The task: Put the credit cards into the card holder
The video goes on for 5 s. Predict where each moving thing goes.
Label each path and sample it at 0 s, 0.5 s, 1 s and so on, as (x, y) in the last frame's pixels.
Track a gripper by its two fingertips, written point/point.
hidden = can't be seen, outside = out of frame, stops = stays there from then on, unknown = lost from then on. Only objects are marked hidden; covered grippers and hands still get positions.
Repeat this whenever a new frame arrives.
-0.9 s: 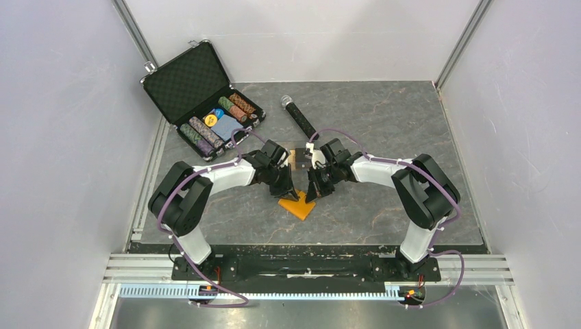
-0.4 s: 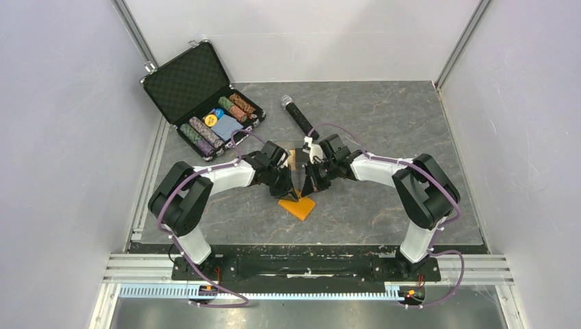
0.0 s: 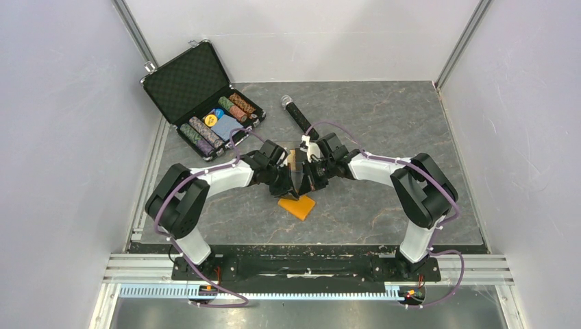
robot's left gripper: (298, 198)/(298, 198) (296, 199)/(296, 199) (295, 203)/(295, 203) (296, 204)/(296, 204) (295, 202)/(301, 200) (281, 165)/(296, 158) (260, 148)/(274, 140) (233, 148)/(254, 143) (205, 179)/(230, 177) (212, 163)/(236, 163) (207, 158)/(230, 159)
robot's right gripper: (299, 193)/(299, 193) (300, 194)/(300, 194) (298, 198)/(298, 198) (299, 199)/(299, 199) (300, 197)/(300, 197) (313, 168)/(331, 165) (336, 164)/(355, 166) (364, 160)/(389, 157) (380, 184)/(406, 183) (385, 160)/(413, 160) (387, 158)/(415, 159)

